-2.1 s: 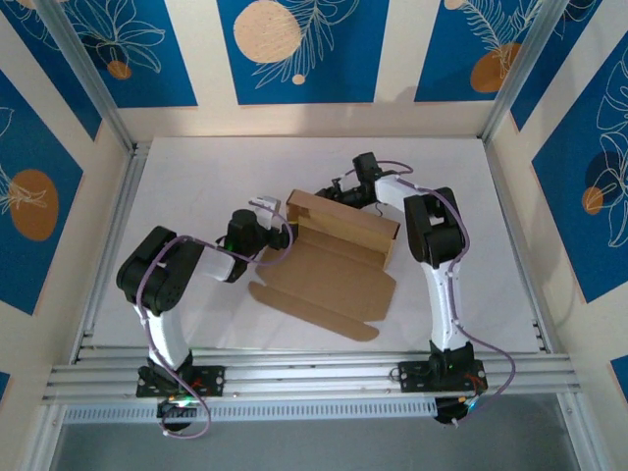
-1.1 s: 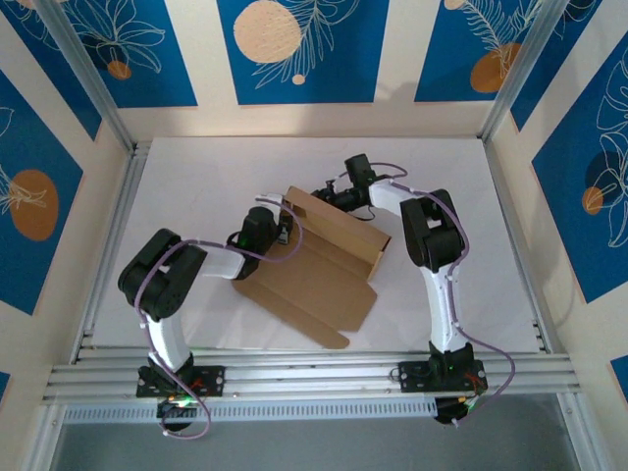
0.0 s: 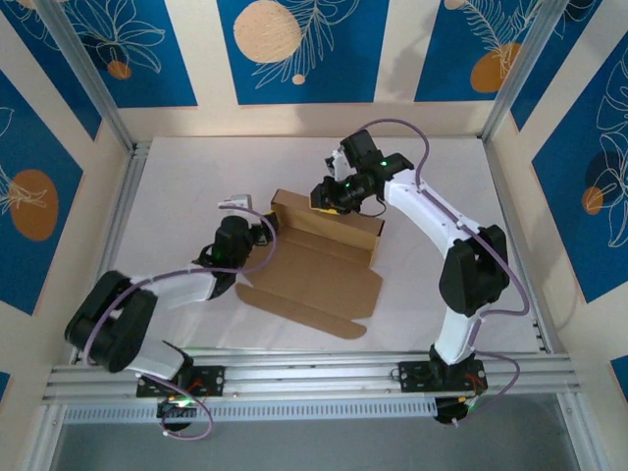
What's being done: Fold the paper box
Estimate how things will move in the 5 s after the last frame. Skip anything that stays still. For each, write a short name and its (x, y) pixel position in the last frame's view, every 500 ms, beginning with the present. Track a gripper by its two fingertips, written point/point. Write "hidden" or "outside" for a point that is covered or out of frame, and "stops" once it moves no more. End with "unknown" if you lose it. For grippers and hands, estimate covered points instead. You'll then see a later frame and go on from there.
brown cardboard box: (315, 260) (314, 258) (330, 222) (337, 219) (335, 210) (334, 202) (334, 202) (334, 200) (334, 194) stops
robot's left gripper: (245, 214)/(270, 212) (232, 213)/(259, 208) (214, 183)/(242, 175) (245, 228)/(267, 220) (300, 204)/(321, 196) (262, 177)/(284, 165) (238, 199)/(261, 187) (227, 216)/(252, 209) (223, 222)/(253, 215) (216, 206)/(248, 206) (243, 171)/(273, 178)
robot's right gripper: (312, 206)/(321, 209) (312, 210)/(321, 212) (344, 182)/(350, 189) (371, 195)/(380, 205) (377, 225)/(388, 238) (332, 237)/(347, 251) (371, 170)/(392, 177) (358, 193)/(373, 197) (372, 230)/(380, 232) (369, 193)/(394, 195) (391, 175)/(418, 170)

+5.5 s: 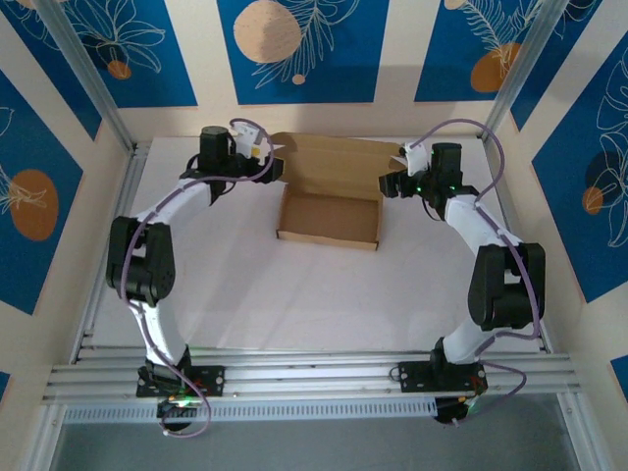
brown cardboard box: (333, 192) (333, 187) (326, 188) (328, 190) (327, 196) (327, 197) (324, 196) (318, 197) (315, 200) stops
robot's left gripper: (261, 152)/(284, 162) (276, 159)/(281, 162) (274, 165)/(275, 165) (273, 166)/(273, 166) (269, 177)/(269, 177) (268, 177)/(268, 177) (265, 176)/(265, 176) (261, 171)/(261, 171) (259, 178)/(259, 178) (266, 180)/(266, 180) (267, 187)/(267, 187)
robot's right gripper: (381, 179)/(404, 170) (377, 174)/(387, 170) (373, 176)/(380, 174) (381, 170)/(382, 170) (386, 171)/(398, 165) (378, 166)/(397, 157) (372, 165)/(381, 159) (371, 167)/(371, 167) (366, 178)/(367, 178) (369, 174)/(370, 174) (368, 184)/(369, 184)

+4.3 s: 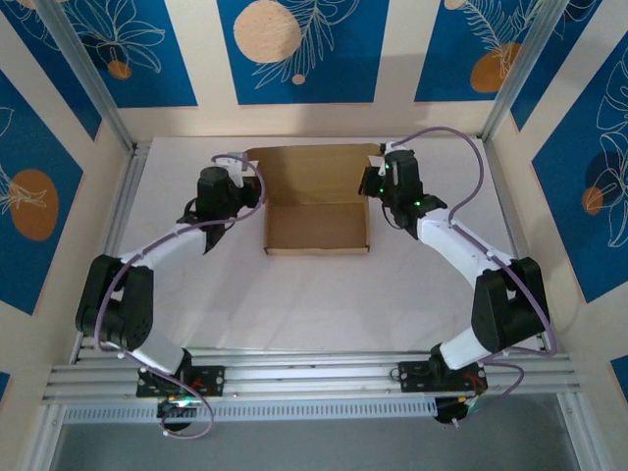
brown cardboard box: (316, 199) (318, 200) (317, 209) (316, 217) (317, 221) (317, 222) (318, 228) (318, 235) (318, 239) stops
robot's left gripper: (261, 179)/(262, 179) (267, 179)/(267, 179) (267, 191)/(267, 191) (266, 197)/(266, 197) (266, 203)/(266, 203) (268, 203)/(268, 203) (267, 212)/(267, 212) (266, 218)/(266, 218) (266, 224)/(266, 224) stops
robot's right gripper: (367, 172)/(368, 172) (369, 174)/(370, 174) (369, 190)/(369, 190) (370, 197)/(371, 197) (371, 203)/(371, 204) (370, 203)/(371, 203) (369, 207)/(369, 207) (370, 216)/(371, 216) (370, 221)/(371, 221) (367, 226)/(373, 227) (363, 230)/(380, 232)

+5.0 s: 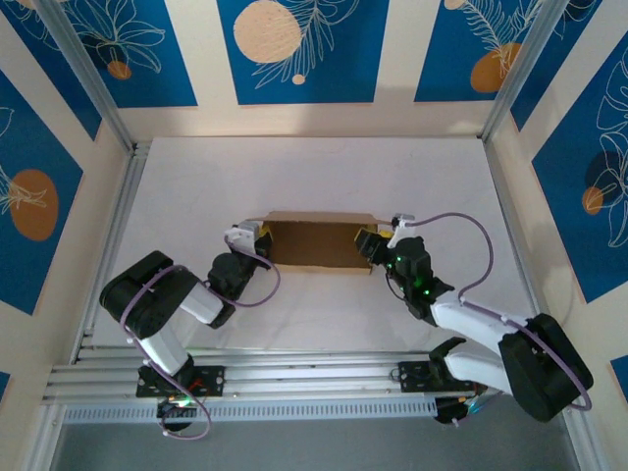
robot's left gripper: (268, 227)/(268, 227) (267, 227)/(267, 227) (265, 227)/(265, 227) (264, 227)/(264, 227) (264, 228)/(264, 228) (264, 228)/(265, 228) (260, 235)/(271, 237) (251, 239)/(267, 242) (234, 259)/(248, 258) (226, 255)/(242, 254) (239, 255)/(256, 255)
robot's right gripper: (363, 230)/(380, 232) (369, 240)/(388, 240) (379, 249)/(390, 250) (343, 241)/(353, 257) (343, 216)/(351, 238) (347, 224)/(350, 232) (349, 226)/(350, 230) (353, 226)/(354, 230) (355, 234)/(356, 238) (360, 249)/(362, 256) (362, 264)/(368, 275)

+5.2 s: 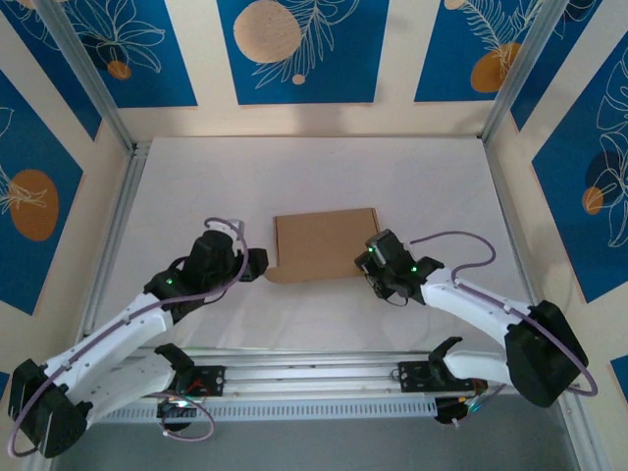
brown cardboard box: (327, 245) (327, 245) (330, 245) (329, 246) (328, 245) (326, 244) (325, 243) (320, 241) (315, 239) (310, 229) (314, 232)
robot's left gripper: (246, 254)/(264, 254) (276, 245)/(290, 243) (286, 250)/(298, 249) (286, 251)/(296, 249) (265, 237)/(278, 232) (267, 243)/(281, 239) (270, 237)/(278, 233) (272, 234)/(274, 232) (271, 230)/(272, 229) (264, 225)/(265, 224) (266, 226)/(267, 225)
robot's right gripper: (362, 263)/(374, 280) (374, 259)/(389, 266) (362, 238)/(363, 239) (362, 243)/(363, 243) (365, 225)/(376, 230) (373, 225)/(391, 235) (375, 222)/(391, 236) (363, 230)/(378, 246) (357, 224)/(369, 242) (352, 212)/(362, 227) (360, 219)/(377, 234)

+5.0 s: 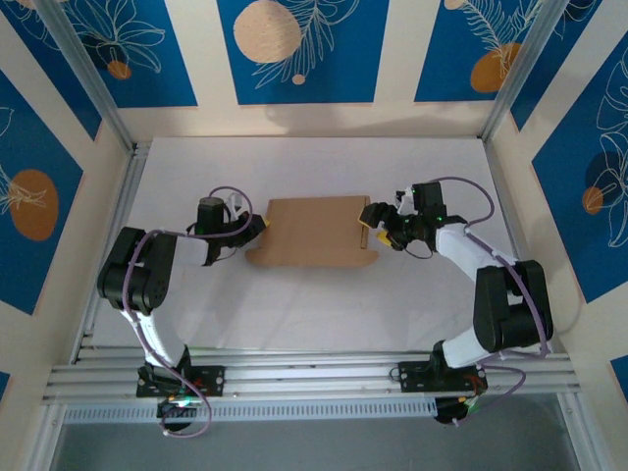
brown cardboard box: (314, 232) (315, 230) (317, 230) (315, 238) (306, 248) (300, 254) (296, 246) (292, 238) (291, 230) (290, 235) (281, 242)
robot's left gripper: (266, 226)/(267, 225) (266, 226)/(268, 224) (250, 240)/(263, 232) (257, 245)/(282, 258) (274, 236)/(285, 266) (282, 252)/(288, 284) (288, 264)/(292, 298) (287, 238)/(292, 259) (288, 232)/(290, 246) (287, 234)/(290, 249) (279, 240)/(281, 256)
robot's right gripper: (360, 219)/(377, 234) (346, 217)/(354, 231) (347, 218)/(353, 230) (344, 228)/(349, 240) (337, 235)/(342, 249) (331, 240)/(336, 254) (331, 237)/(335, 252) (331, 228)/(334, 244) (331, 220)/(333, 237) (331, 225)/(335, 252) (350, 233)/(359, 262)

